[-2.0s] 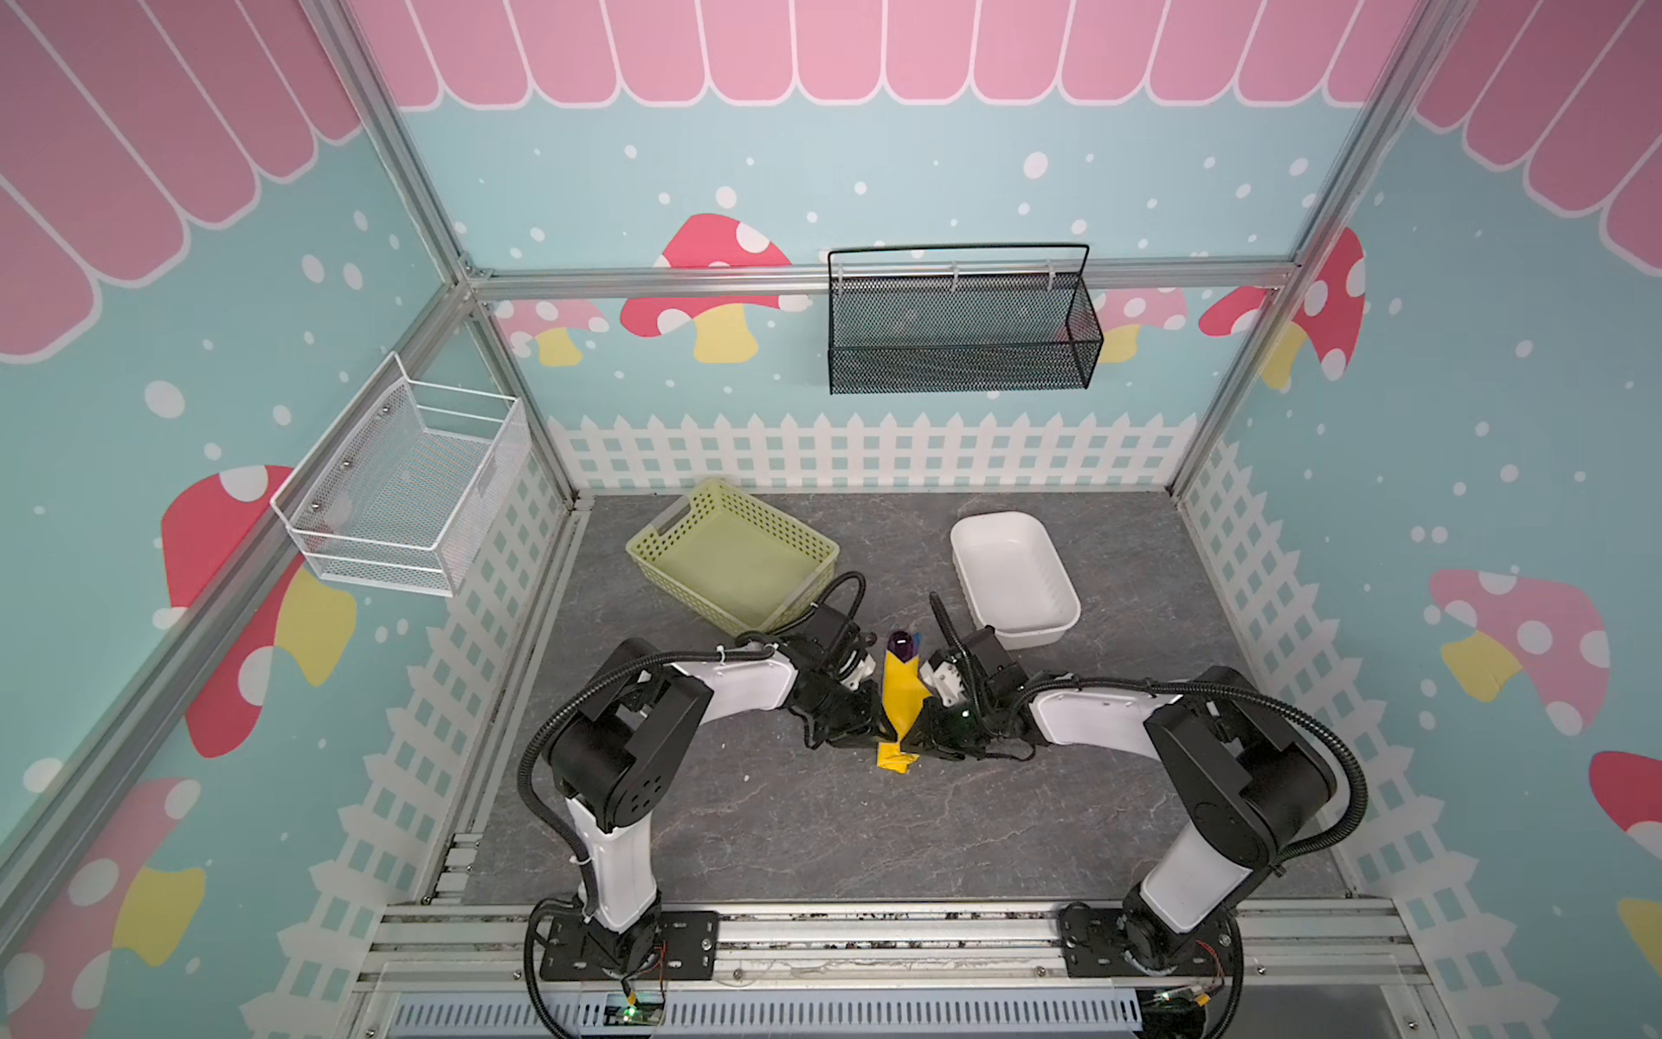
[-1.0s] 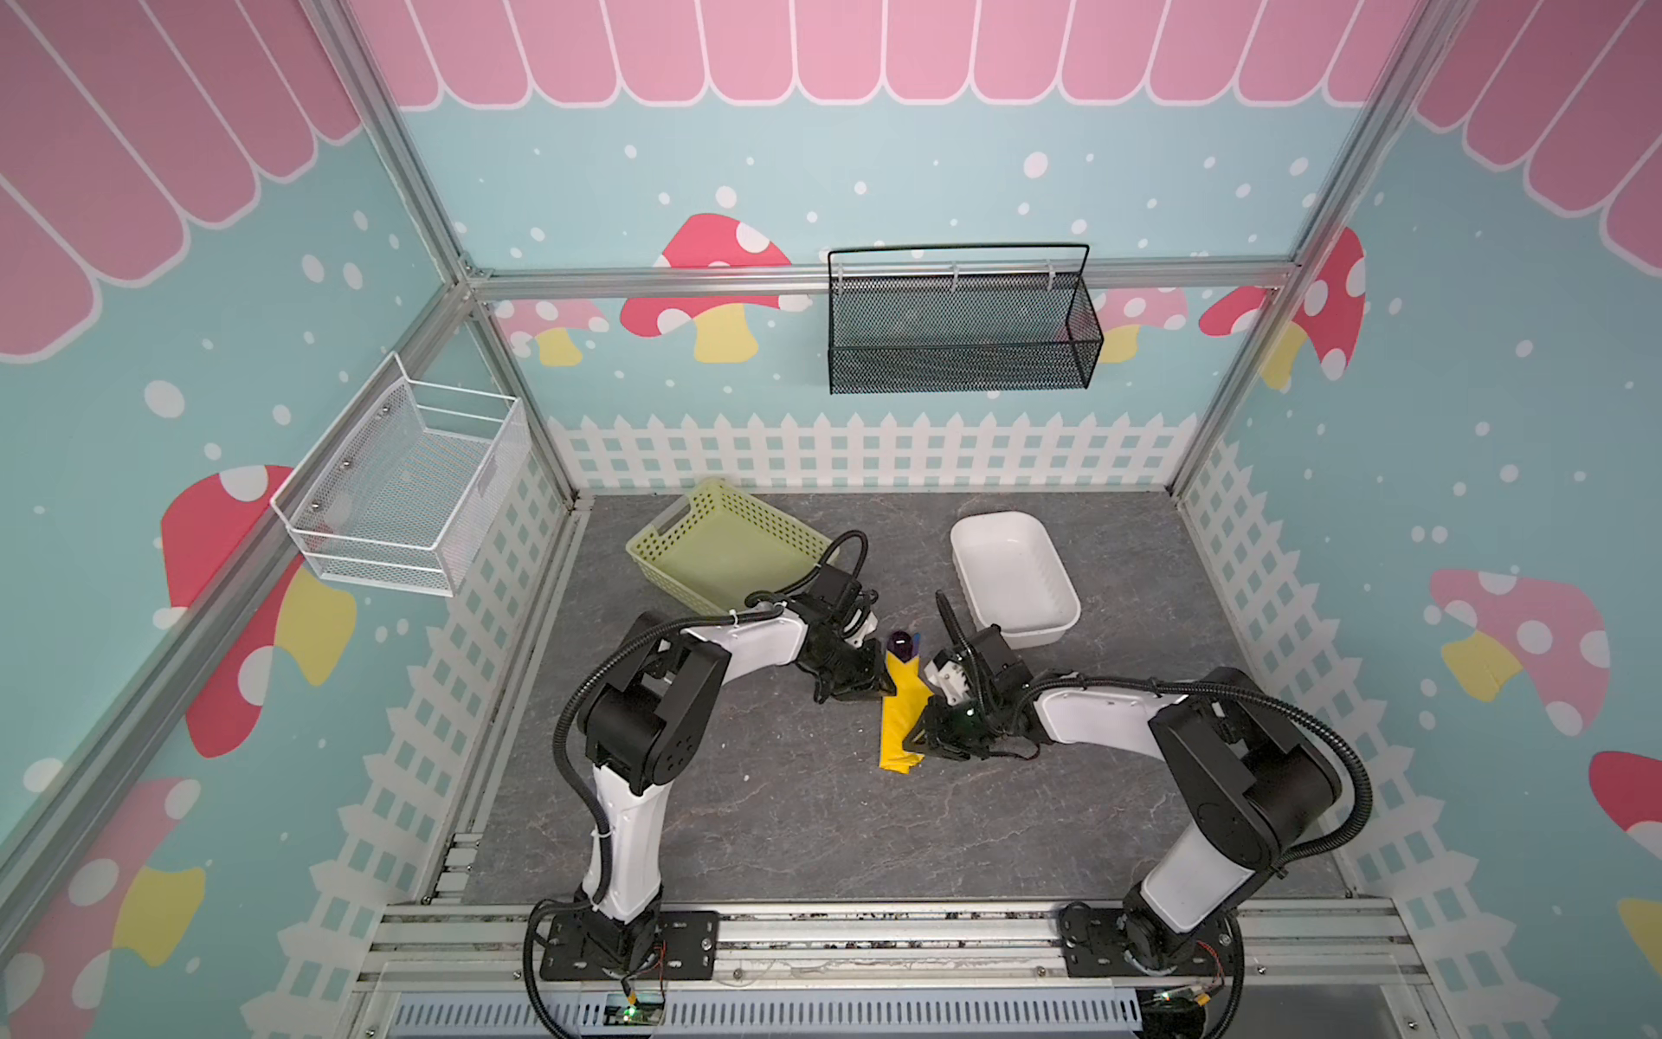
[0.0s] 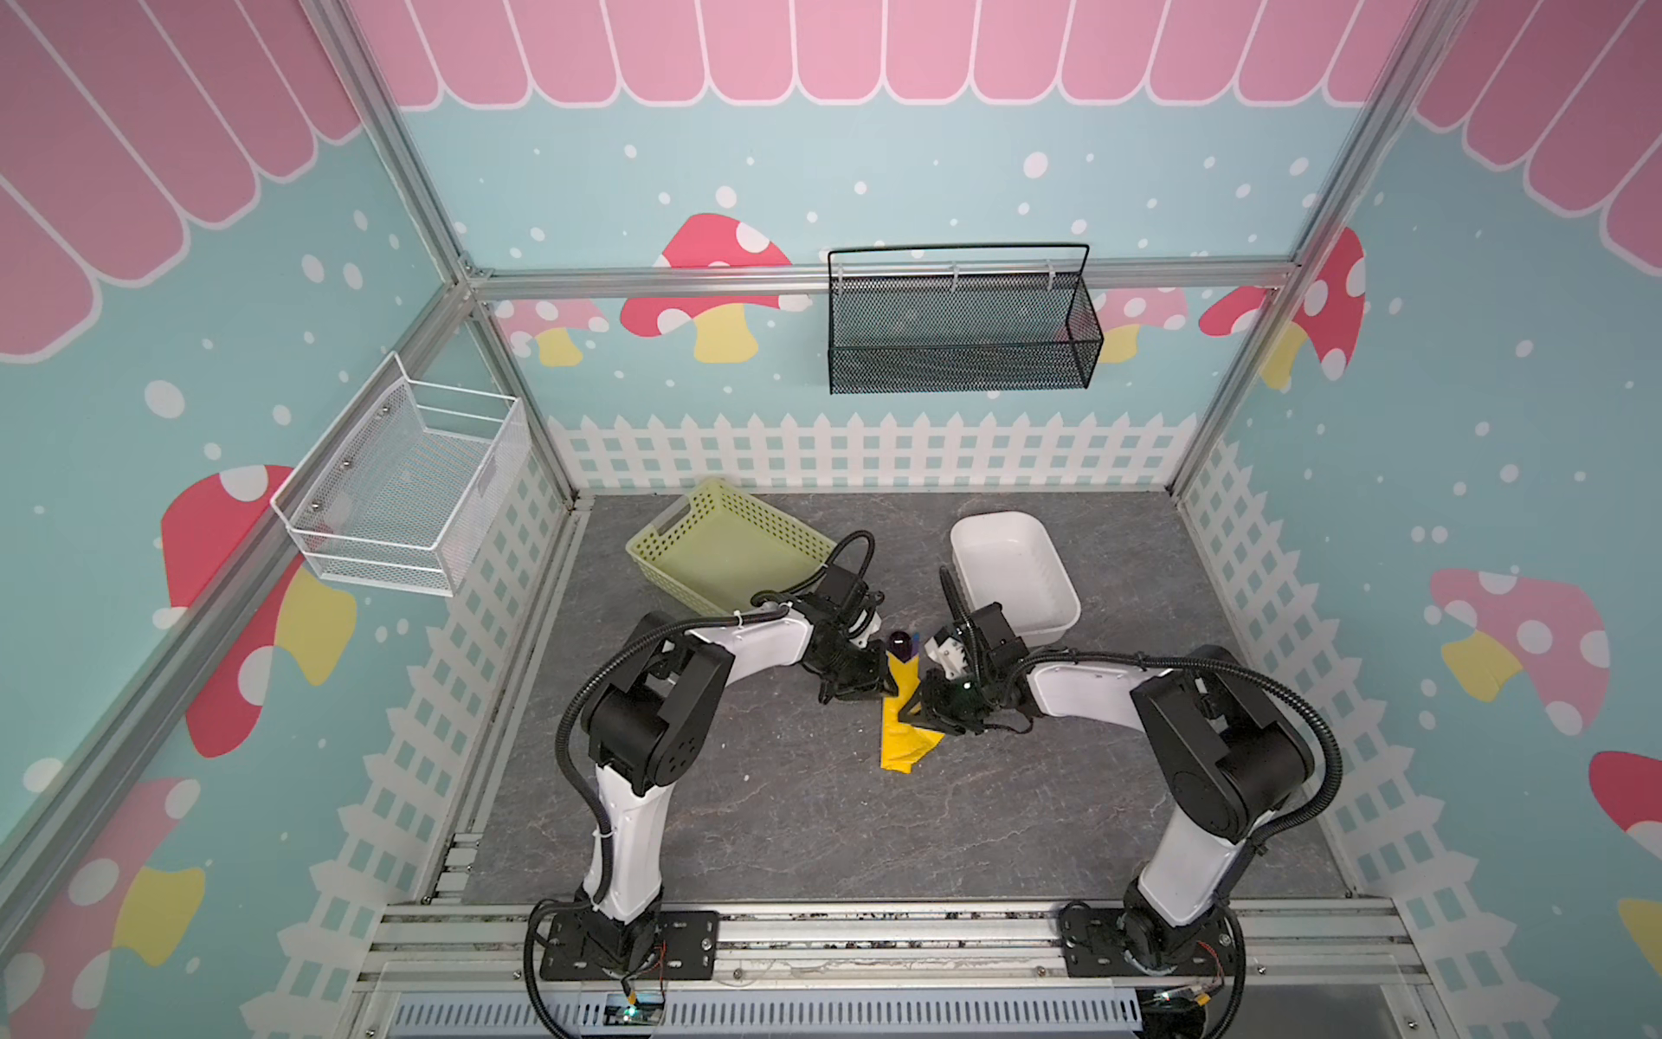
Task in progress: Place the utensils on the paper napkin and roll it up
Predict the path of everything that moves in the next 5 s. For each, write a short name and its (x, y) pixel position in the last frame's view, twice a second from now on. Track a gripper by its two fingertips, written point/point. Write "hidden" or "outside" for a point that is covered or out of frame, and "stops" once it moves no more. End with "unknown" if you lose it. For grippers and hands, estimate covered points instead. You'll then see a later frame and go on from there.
yellow paper napkin: (906, 717) (906, 717) (906, 717) (906, 715) (906, 714) (902, 714) (897, 712) (894, 707) (896, 696) (913, 649) (935, 594)
purple metallic spoon: (898, 688) (898, 688) (898, 688) (898, 688) (896, 688) (892, 688) (884, 688) (881, 683) (883, 670) (898, 623) (916, 568)
metallic fork: (901, 686) (901, 686) (901, 686) (901, 686) (899, 686) (894, 686) (887, 686) (883, 681) (883, 668) (898, 618) (916, 560)
blue metallic knife: (906, 688) (906, 688) (906, 688) (906, 688) (906, 688) (900, 690) (892, 691) (888, 686) (886, 673) (903, 621) (925, 559)
robot's left gripper: (883, 699)/(895, 696) (874, 711)/(891, 707) (886, 729)/(903, 722) (890, 730)/(904, 724) (895, 727)/(896, 727) (890, 727)/(891, 726) (884, 726)/(885, 725) (885, 719)/(885, 718) (886, 705)/(887, 705) (887, 671)/(888, 671) (907, 604)/(907, 605)
robot's right gripper: (900, 717)/(911, 723) (903, 720)/(912, 723) (908, 722)/(910, 723) (909, 723)/(910, 723) (909, 722)/(910, 723) (910, 715)/(921, 720) (915, 725)/(935, 739) (904, 725)/(923, 744) (901, 719)/(919, 738) (921, 670)/(937, 681) (967, 619)/(986, 595)

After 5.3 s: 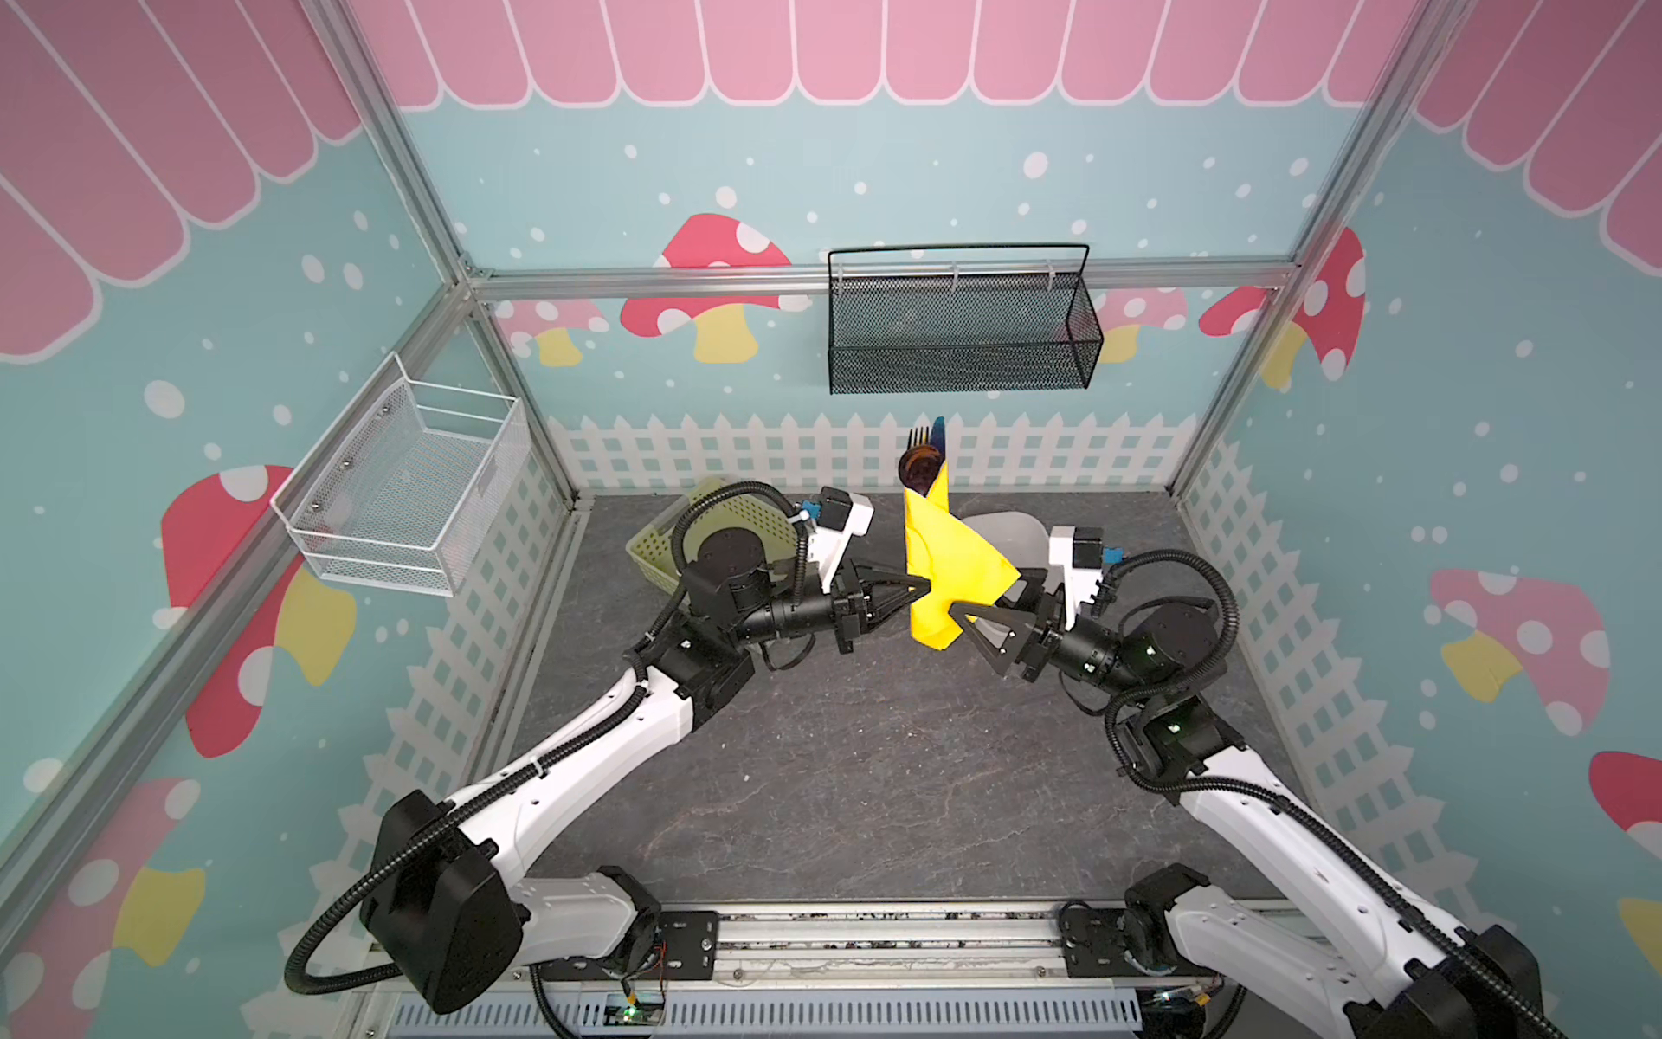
robot's left gripper: (928, 585)/(929, 585) (935, 582)/(935, 583) (936, 579)/(937, 580) (932, 548)/(939, 570) (952, 543)/(954, 556) (953, 550)/(953, 552) (953, 555)/(953, 556) (930, 536)/(931, 537) stops
robot's right gripper: (952, 604)/(968, 572) (933, 614)/(931, 583) (938, 600)/(938, 596) (943, 603)/(943, 599) (942, 607)/(942, 602) (950, 615)/(950, 593) (956, 603)/(959, 577) (1017, 567)/(1029, 542) (945, 583)/(953, 561) stops

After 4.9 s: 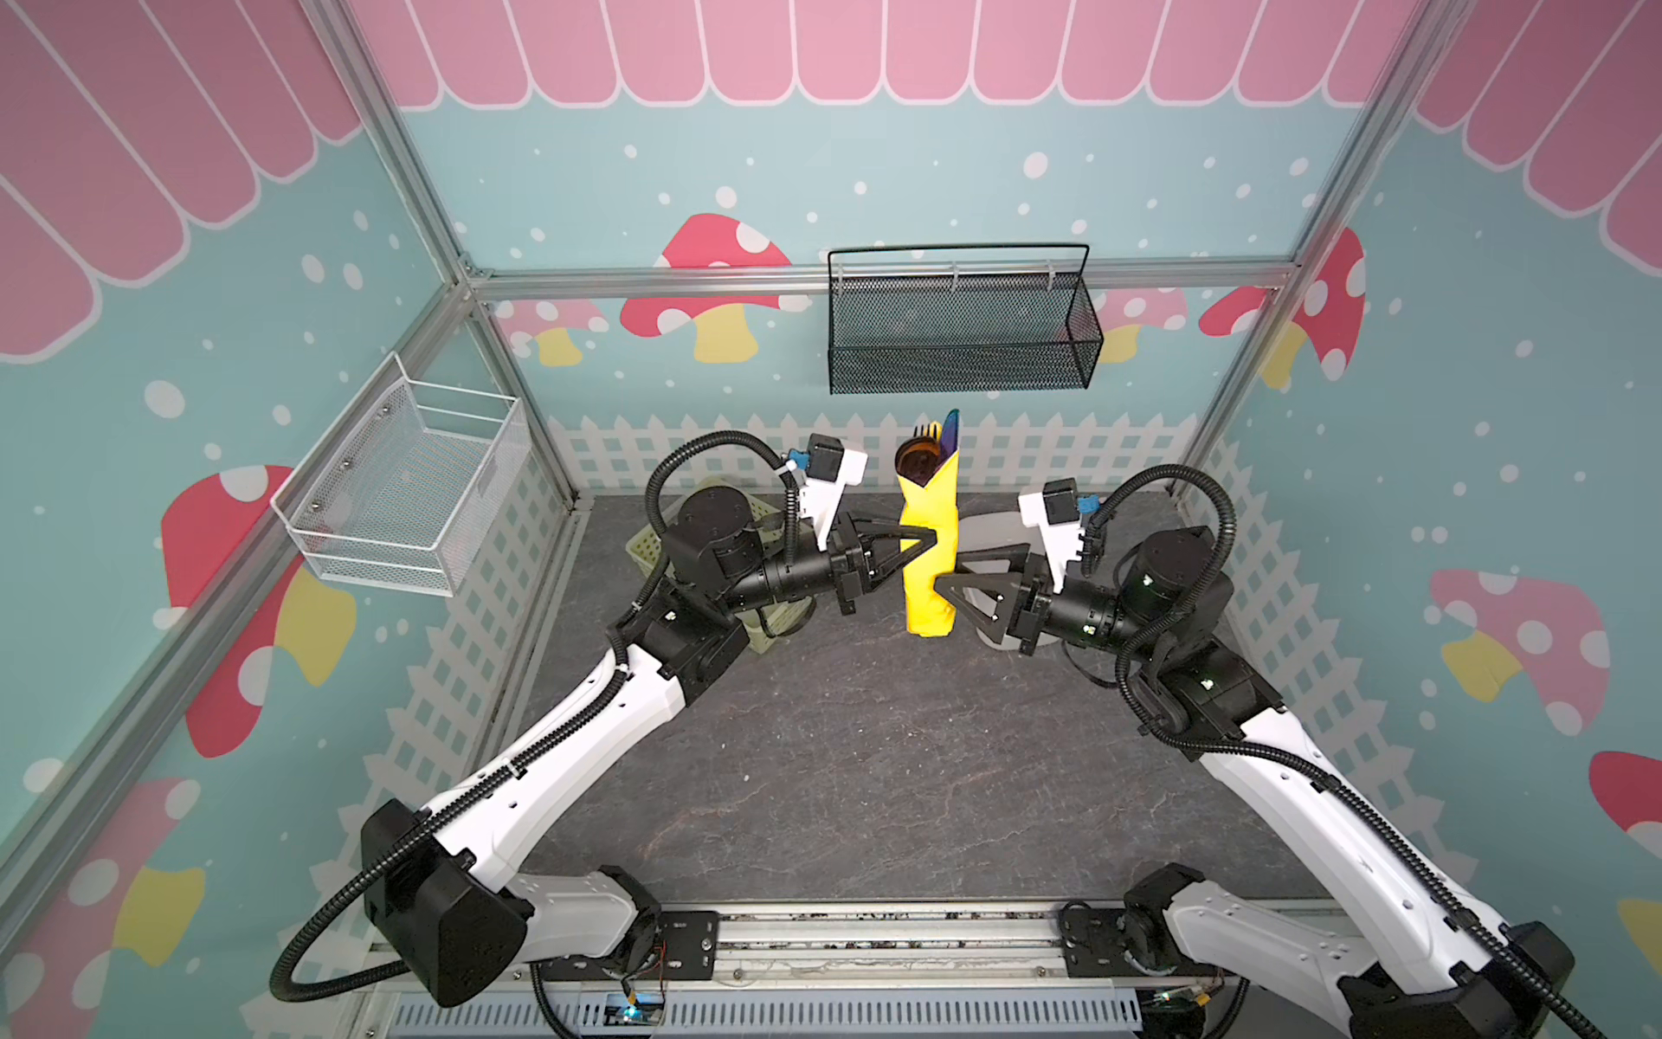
robot's left gripper: (934, 535)/(934, 536) (942, 537)/(942, 538) (948, 536)/(948, 537) (951, 536)/(952, 539) (934, 525)/(941, 549) (959, 551)/(963, 571) (961, 566)/(961, 567) (960, 565)/(961, 567) (956, 557)/(959, 565) (945, 562)/(947, 570) (943, 573)/(945, 578)
robot's right gripper: (936, 580)/(946, 561) (934, 586)/(938, 566) (929, 588)/(931, 571) (931, 578)/(931, 575) (932, 593)/(932, 589) stops

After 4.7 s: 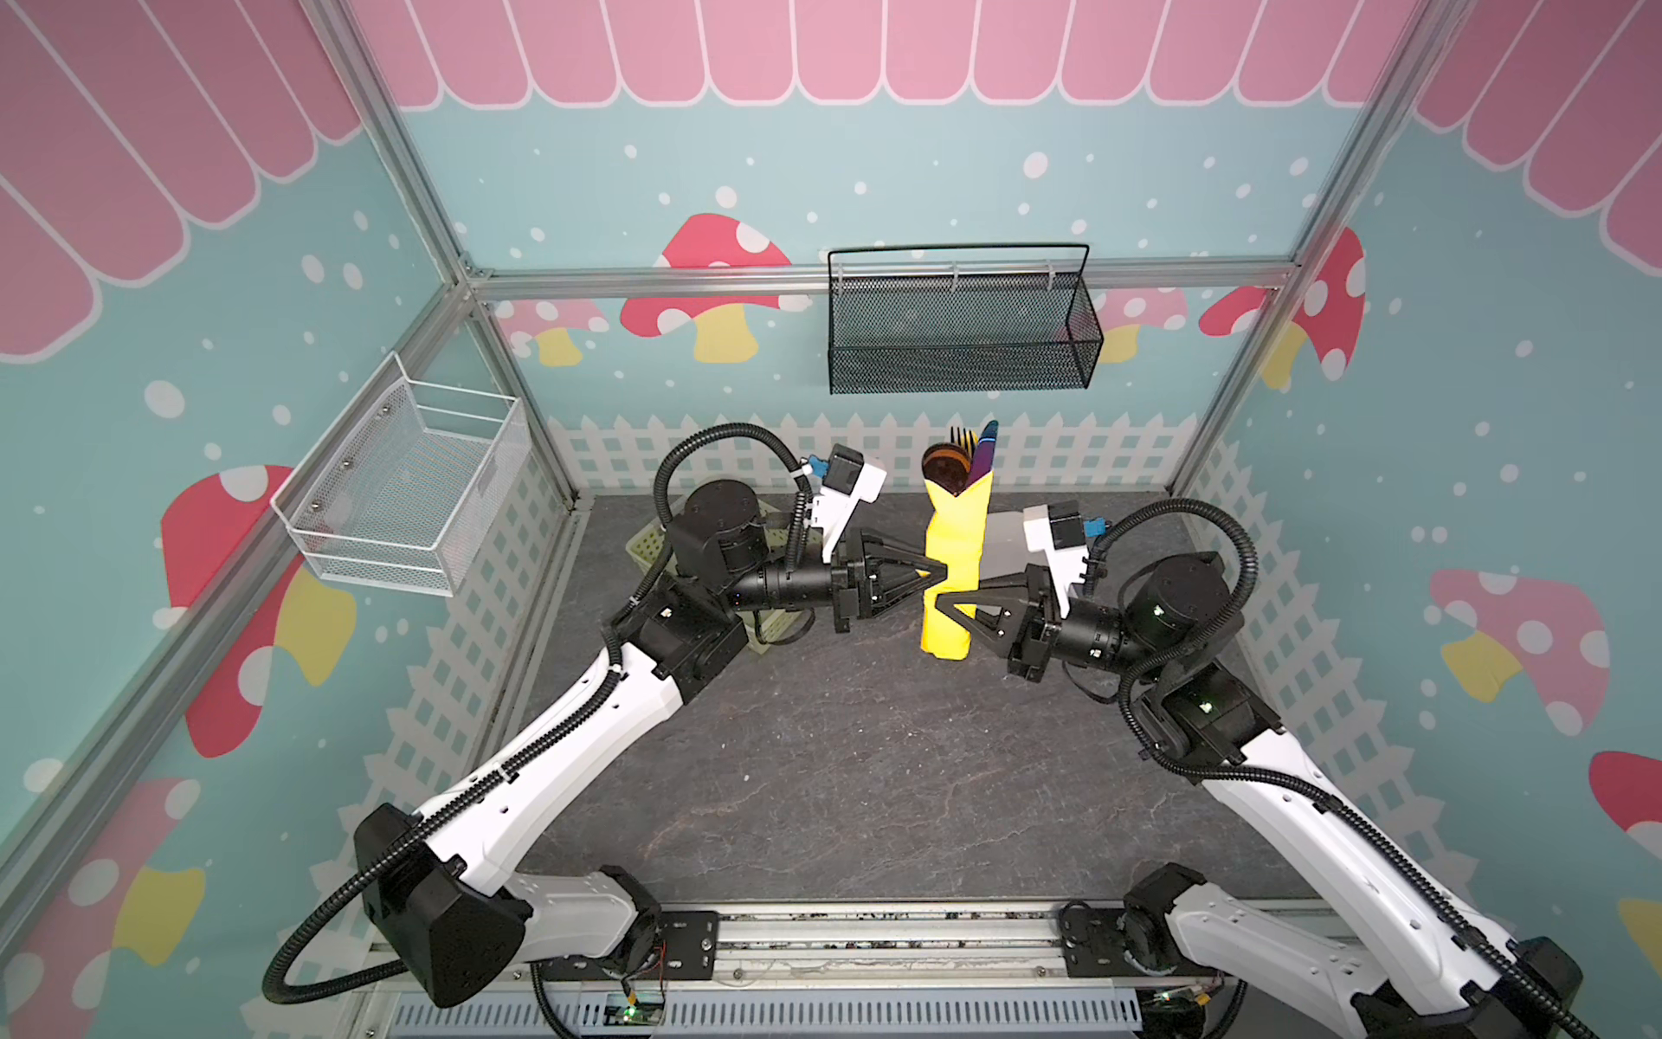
yellow paper napkin: (950, 564) (950, 565) (938, 554) (887, 529) (805, 505) (776, 519) (761, 539) (760, 548) stops
purple metallic spoon: (945, 538) (945, 539) (934, 531) (883, 509) (798, 486) (765, 502) (747, 525) (744, 538) (748, 545) stops
metallic fork: (953, 530) (952, 531) (938, 523) (884, 502) (798, 481) (765, 500) (747, 525) (744, 538) (748, 545) stops
blue metallic knife: (966, 530) (966, 531) (953, 522) (895, 500) (804, 481) (768, 500) (749, 523) (747, 535) (751, 543) stops
robot's left gripper: (944, 567)/(946, 573) (943, 575)/(943, 576) (938, 570)/(938, 570) (886, 530)/(887, 530) (798, 503)/(798, 502) (751, 525)/(751, 524) (751, 534)/(751, 533) (756, 545)/(756, 544) (759, 553)/(760, 552) (756, 557)/(756, 557) (750, 569)/(753, 563)

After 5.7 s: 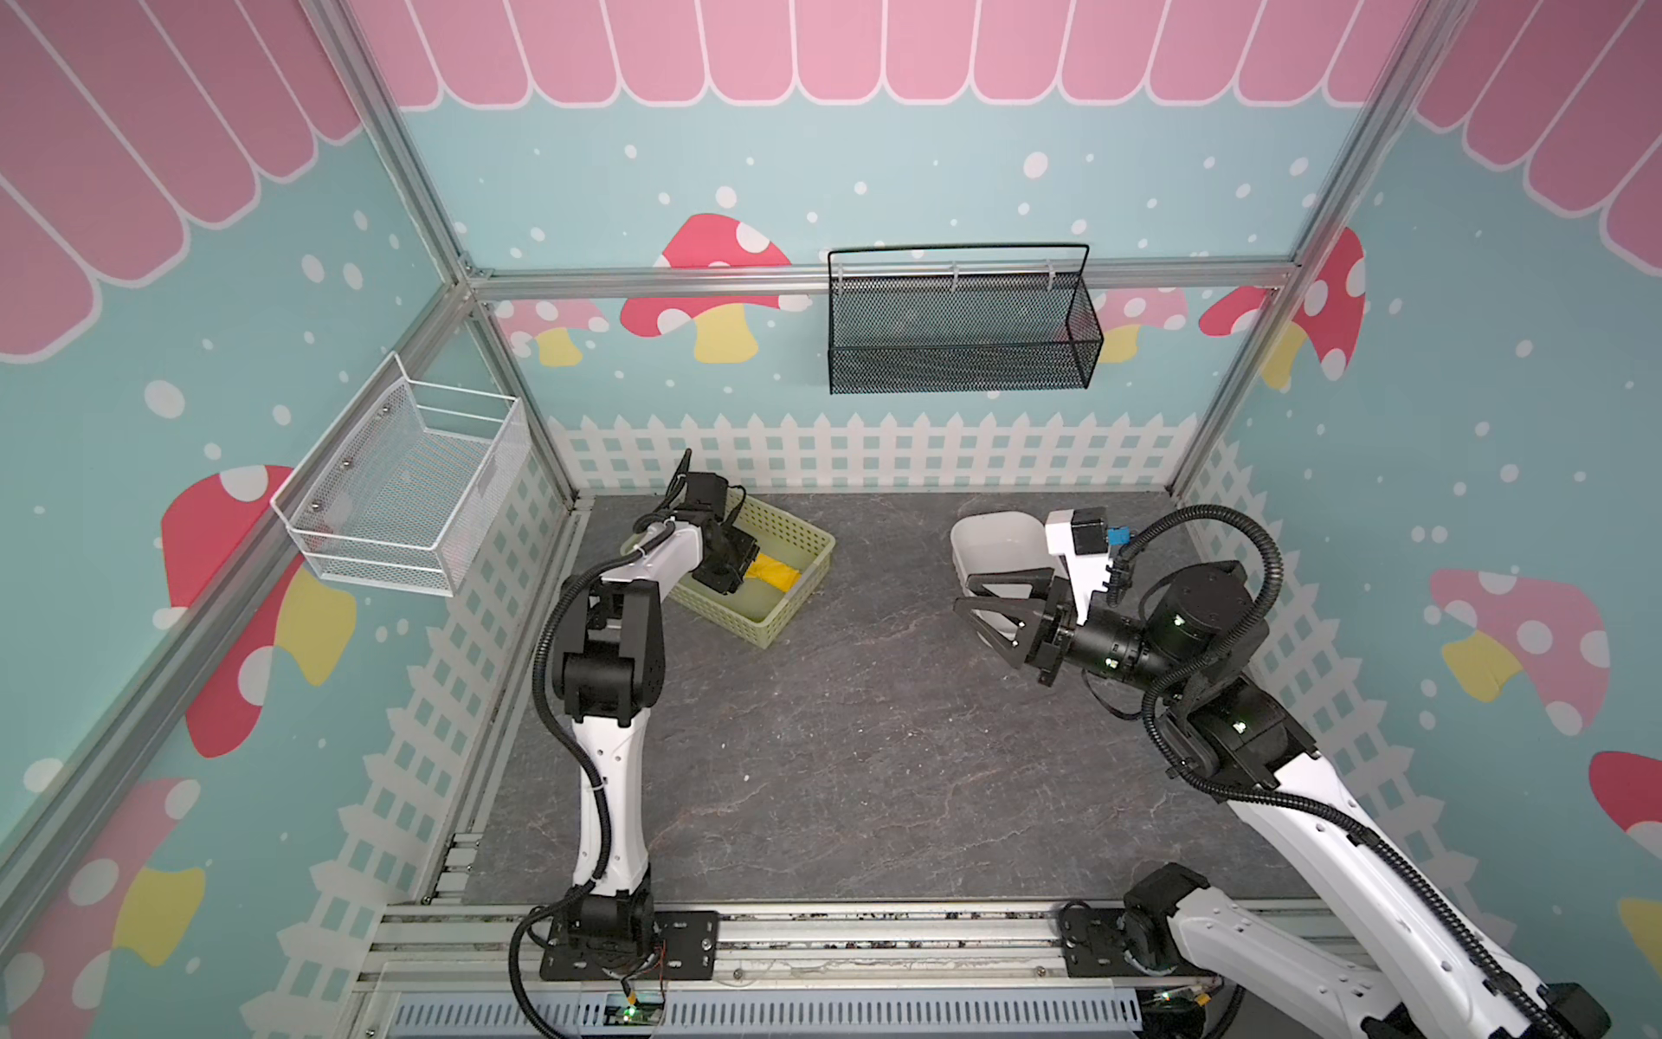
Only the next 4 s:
robot's left gripper: (740, 579)/(752, 558) (722, 549)/(754, 505) (686, 550)/(739, 515) (619, 620)/(686, 597) (622, 659)/(688, 645) (622, 628)/(685, 615) (637, 621)/(699, 613) stops
robot's right gripper: (956, 600)/(966, 581) (953, 594)/(971, 572) (964, 581)/(1018, 565) (1037, 605)/(1107, 607) (1085, 651)/(1154, 657) (1093, 624)/(1163, 631) (1082, 624)/(1150, 626) stops

